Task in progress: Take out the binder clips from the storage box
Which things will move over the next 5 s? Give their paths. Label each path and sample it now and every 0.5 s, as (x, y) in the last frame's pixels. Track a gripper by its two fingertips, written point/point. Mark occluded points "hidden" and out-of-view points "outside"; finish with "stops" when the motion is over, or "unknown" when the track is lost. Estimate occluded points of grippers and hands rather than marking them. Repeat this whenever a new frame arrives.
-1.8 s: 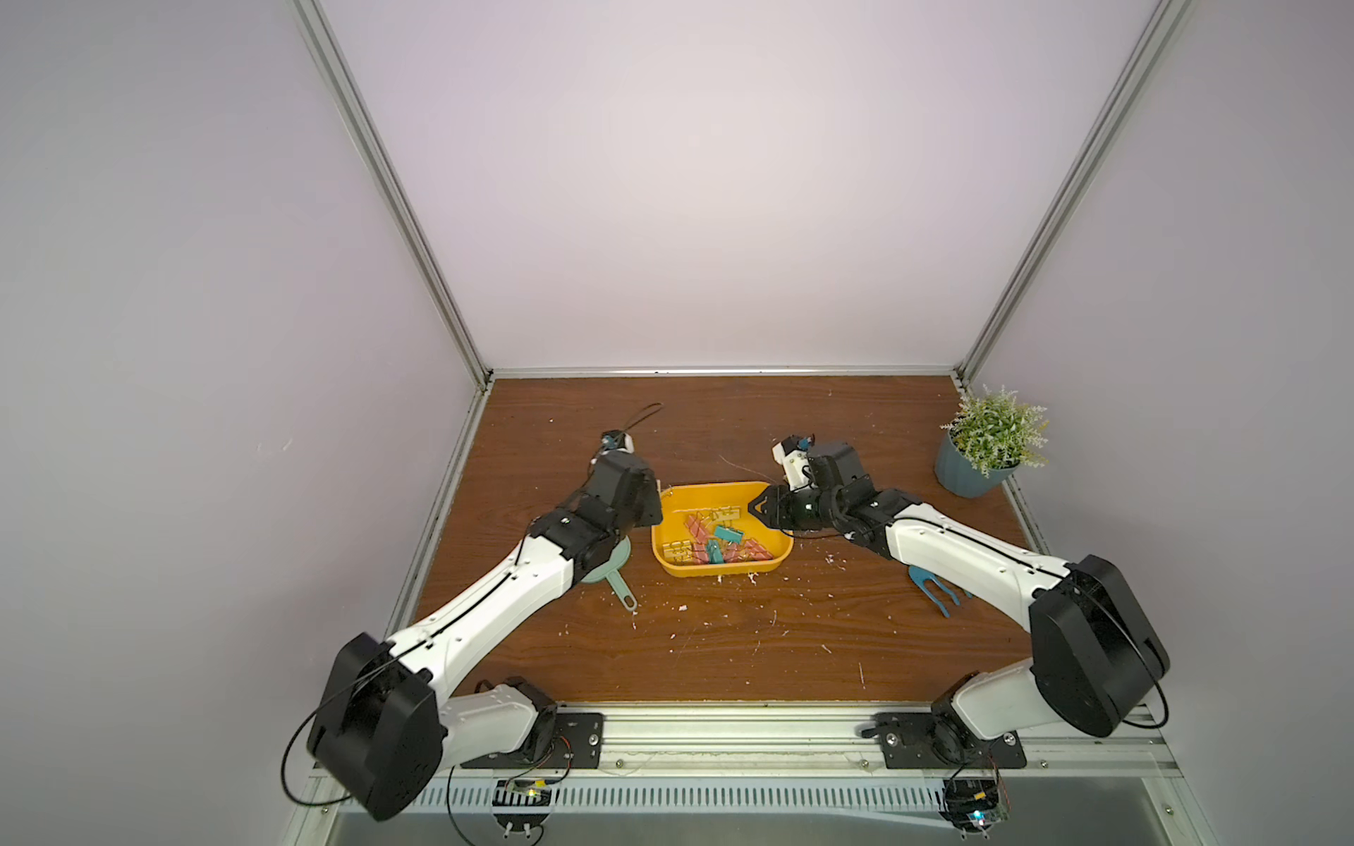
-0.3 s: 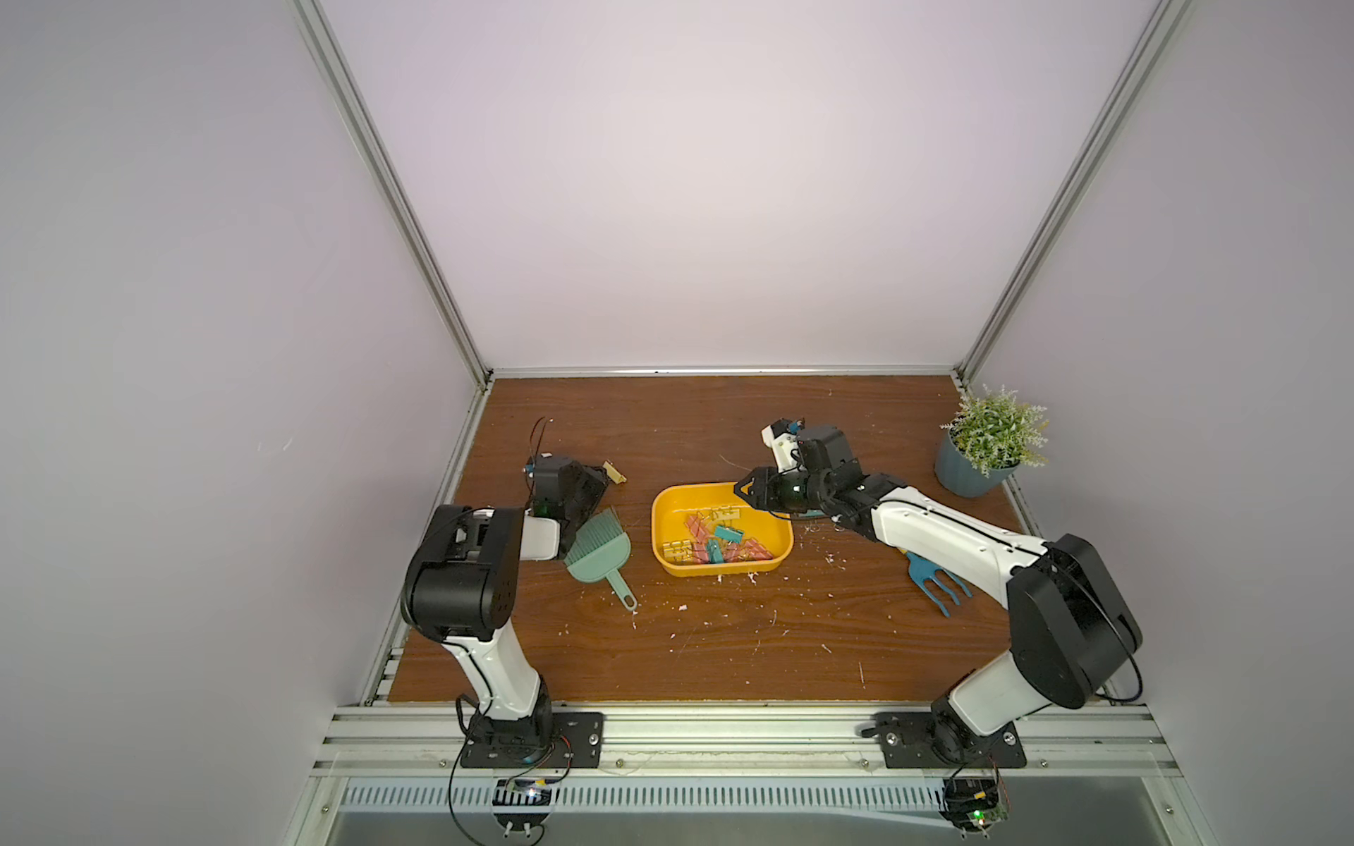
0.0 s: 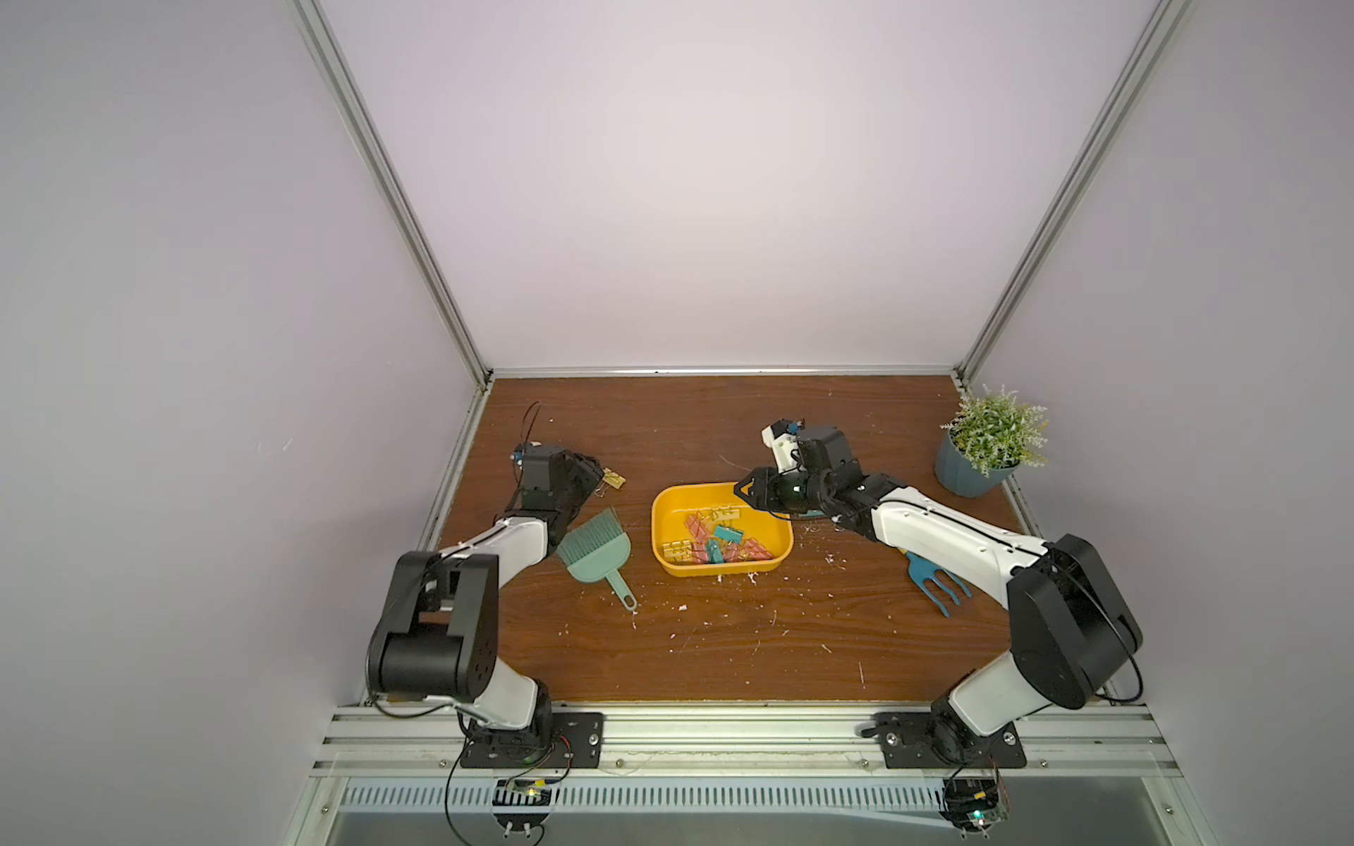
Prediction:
pink binder clip: (696, 527) (696, 527) (696, 527) (697, 526) (704, 517) (741, 510) (818, 531) (814, 554) (804, 548) stops
left gripper: (597, 463)/(603, 478) (677, 472)/(694, 480) (656, 493)/(669, 497) (641, 493)/(654, 499) (648, 491)/(663, 497) (668, 490)/(688, 494) (698, 493)/(719, 497) (703, 489)/(725, 493) (707, 489)/(728, 493) (707, 489)/(728, 493) (697, 491)/(716, 495)
right gripper: (734, 489)/(743, 499) (736, 495)/(745, 505) (695, 507)/(704, 517) (692, 515)/(701, 525) (704, 507)/(711, 517) (748, 504)/(750, 518) (827, 531)/(824, 546) (821, 545)/(822, 562) (808, 537)/(810, 560) (808, 528)/(810, 547) (756, 514)/(760, 532)

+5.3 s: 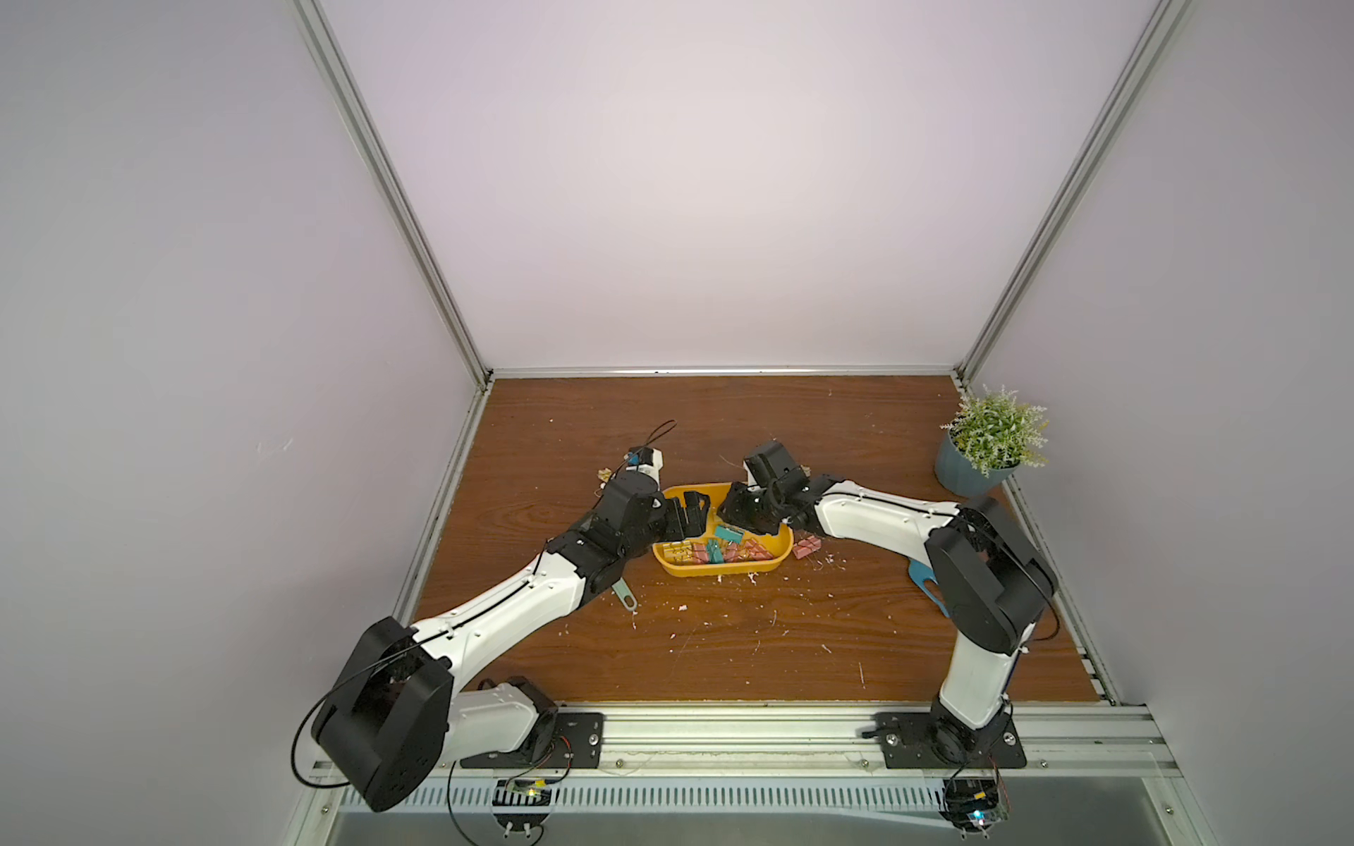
yellow binder clip: (726, 516) (726, 516) (726, 516) (724, 512) (732, 494) (795, 484) (842, 518) (841, 547) stops
left gripper: (690, 493)/(709, 497) (684, 493)/(703, 497) (683, 493)/(702, 497) (683, 493)/(702, 497) (685, 493)/(704, 499) (711, 490)/(731, 497) (761, 501)/(780, 510) (785, 510)/(802, 519) (781, 507)/(799, 514) (755, 500)/(773, 504) (717, 493)/(735, 494)
right gripper: (719, 505)/(726, 522) (721, 502)/(728, 517) (717, 508)/(728, 520) (726, 510)/(732, 520) (734, 499)/(737, 510) (797, 493)/(794, 504) (846, 525)/(840, 535) (847, 548)/(841, 558) (844, 545)/(836, 558) (844, 520)/(838, 535) (797, 509)/(794, 522)

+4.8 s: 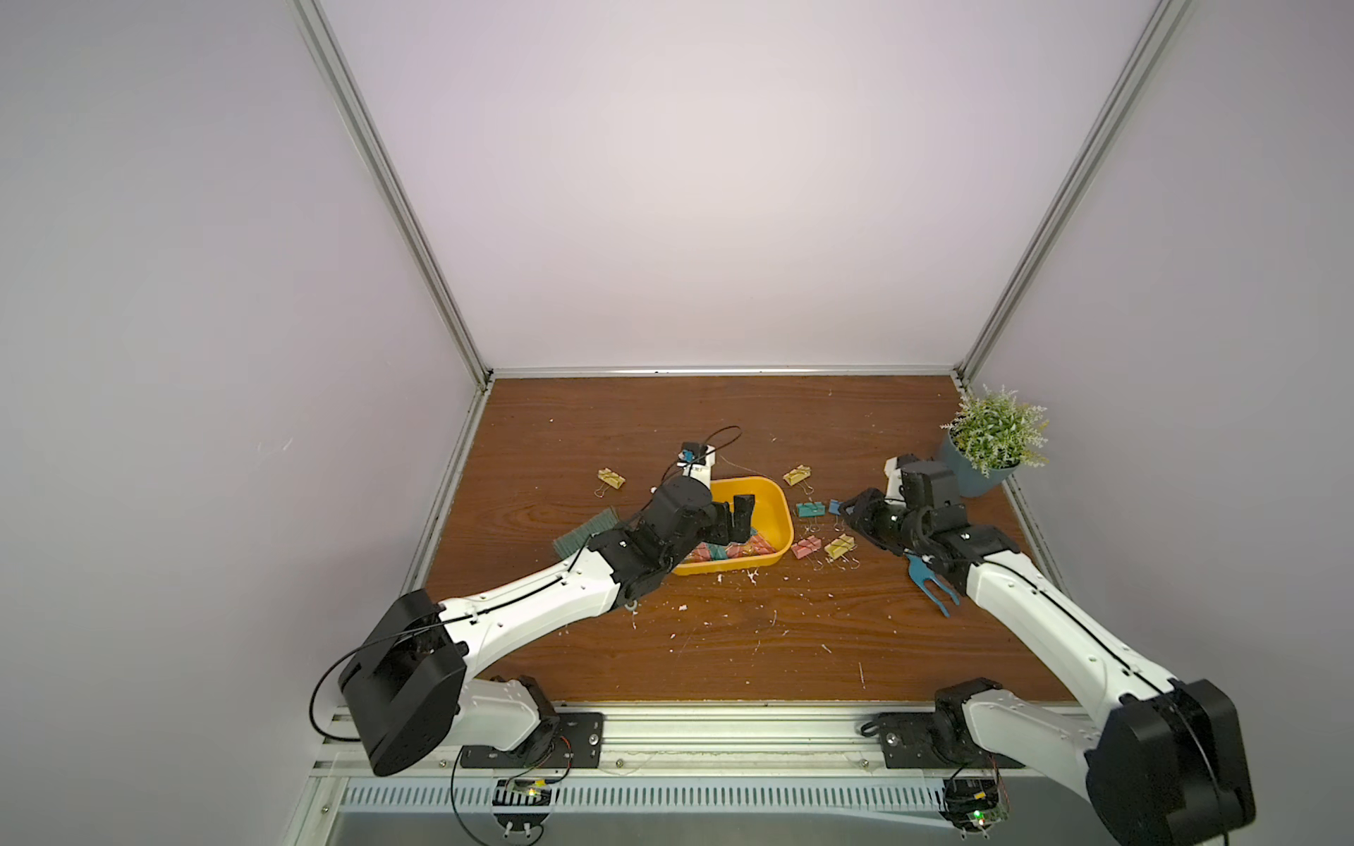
teal binder clip: hidden (743, 529) (743, 529) (744, 526) (769, 512) (799, 497) (830, 481) (832, 471) stops
left gripper: (736, 495)/(753, 497) (699, 496)/(718, 494) (677, 501)/(695, 497) (673, 501)/(690, 497) (700, 500)/(717, 499) (734, 497)/(752, 502) (768, 495)/(786, 505) (772, 495)/(791, 504) (768, 495)/(787, 503) (754, 497)/(773, 503) (672, 505)/(693, 503)
right gripper: (844, 501)/(840, 516) (761, 510)/(761, 525) (729, 510)/(737, 526) (732, 520)/(744, 526) (764, 507)/(771, 514) (801, 491)/(803, 500) (839, 475)/(836, 487) (840, 464)/(837, 476) stops

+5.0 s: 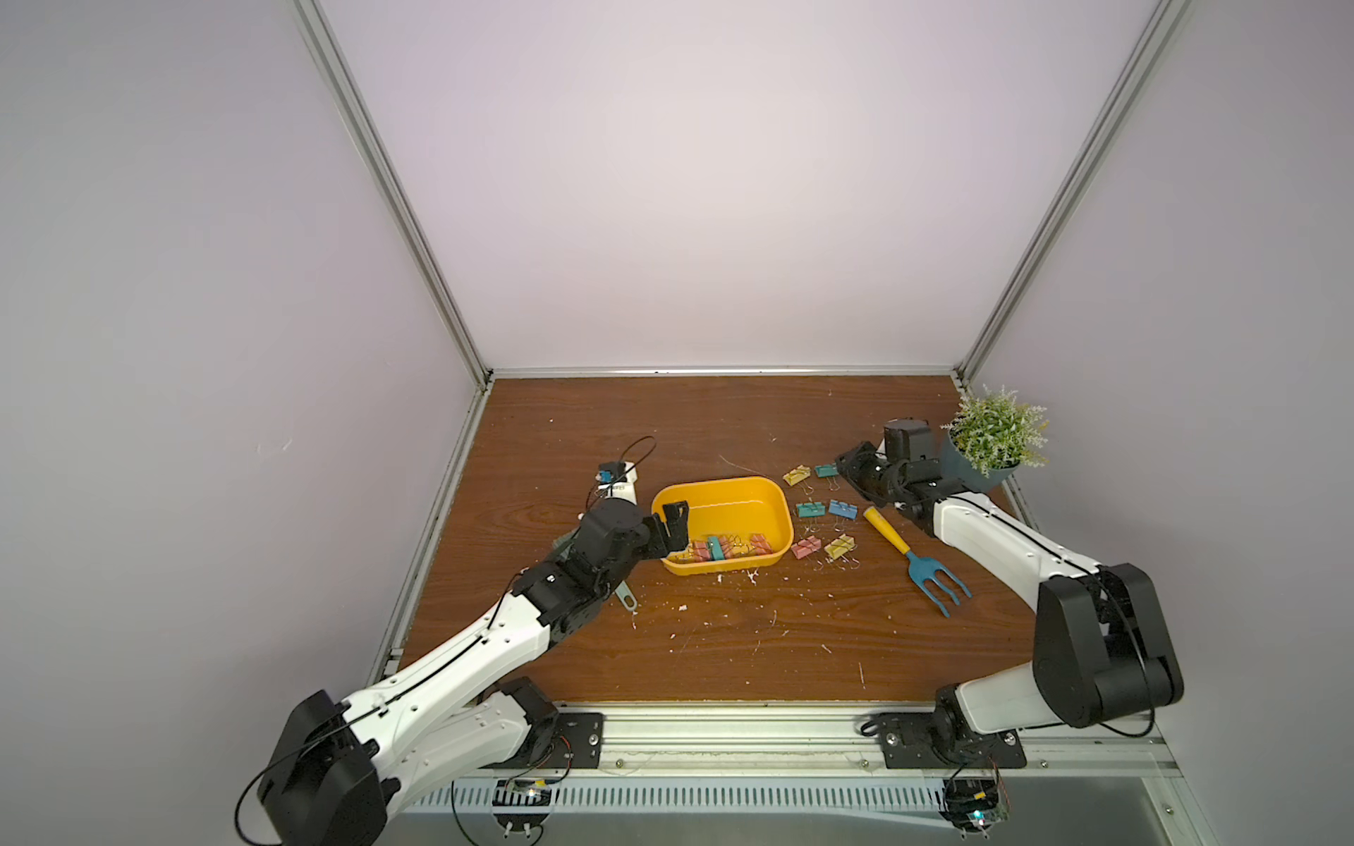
teal binder clip: (715, 548) (715, 548) (715, 548) (715, 548) (715, 548) (716, 548) (716, 539) (713, 521) (705, 502) (618, 491) (596, 516)
green dustpan: (599, 554) (599, 554) (588, 556) (539, 567) (527, 573) stops
left gripper: (666, 505)/(688, 503) (631, 521)/(649, 530) (607, 525)/(623, 536) (553, 524)/(566, 538) (621, 504)/(630, 529) (708, 517)/(709, 548) (713, 520)/(713, 548) (710, 506)/(710, 529) (700, 493)/(700, 511) (604, 491)/(613, 507) (578, 515)/(588, 528)
right gripper: (840, 455)/(838, 470) (828, 454)/(828, 470) (829, 454)/(829, 470) (826, 460)/(826, 474) (813, 468)/(814, 483) (797, 479)/(801, 494) (784, 487)/(791, 502) (769, 498)/(776, 511) (754, 507)/(760, 520) (734, 503)/(740, 515) (680, 519)/(689, 530)

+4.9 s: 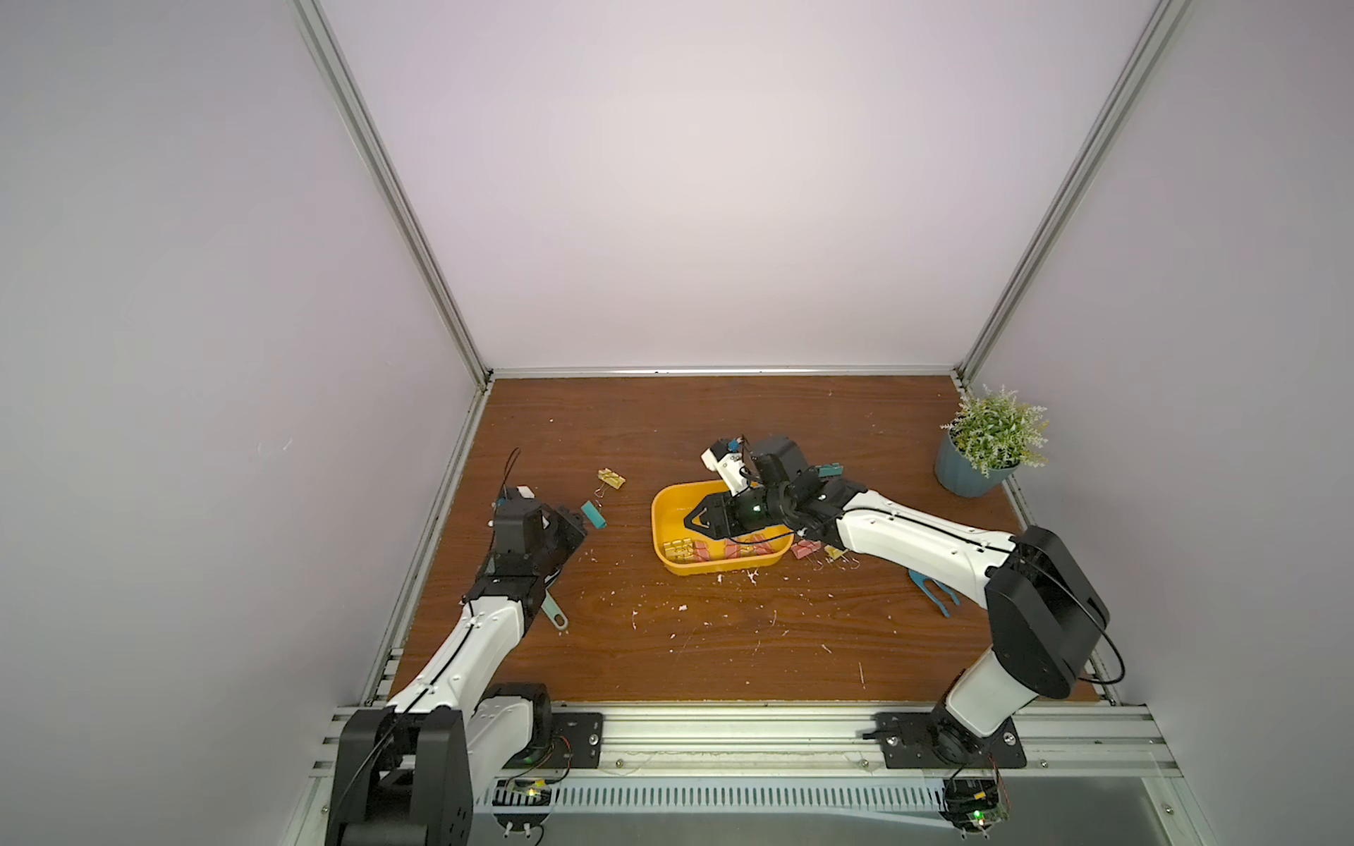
pink binder clip: (700, 550) (700, 550) (700, 550) (700, 550) (700, 550) (700, 550) (700, 550) (703, 550) (712, 549) (719, 536) (695, 521)
left gripper: (575, 514)/(586, 527) (584, 518)/(592, 531) (586, 516)/(595, 533) (627, 511)/(632, 538) (700, 522)/(700, 555) (700, 525)/(699, 557) (700, 527)/(698, 558) (703, 528)/(701, 557) (712, 526)/(709, 552) (716, 517)/(713, 541) (688, 510)/(688, 531)
right gripper: (683, 518)/(692, 529) (671, 522)/(681, 533) (675, 522)/(685, 533) (712, 507)/(719, 520) (737, 505)/(744, 517) (733, 508)/(741, 521) (732, 510)/(741, 522) (732, 511)/(741, 524) (732, 512)/(741, 525) (747, 503)/(755, 517) (748, 497)/(757, 511)

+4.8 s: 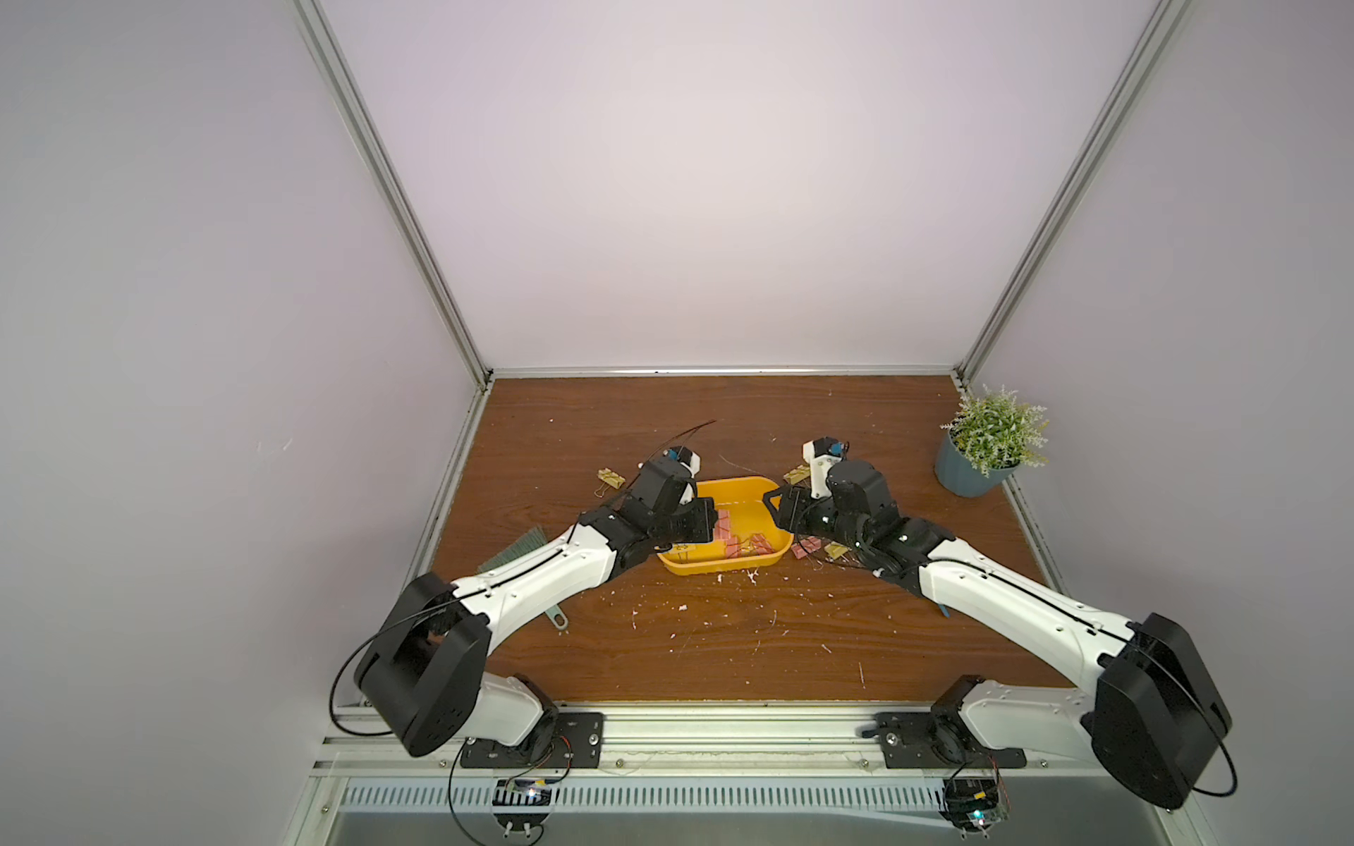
pink binder clip: (721, 525) (657, 517) (622, 510) (633, 507) (640, 505) (641, 505) hidden hidden hidden hidden hidden
left gripper: (715, 510)/(713, 533) (646, 511)/(651, 528) (610, 510)/(617, 523) (621, 505)/(627, 516) (627, 495)/(634, 510) (647, 487)/(653, 508) (682, 491)/(685, 517) (694, 518)/(693, 548) (701, 526)/(695, 555) stops
right gripper: (762, 495)/(770, 510) (729, 499)/(737, 512) (701, 502)/(710, 515) (683, 507)/(693, 520) (678, 513)/(687, 526) (699, 508)/(708, 521) (730, 497)/(738, 512) (732, 499)/(739, 514) (744, 495)/(751, 509) (759, 490)/(765, 504) (756, 494)/(762, 509)

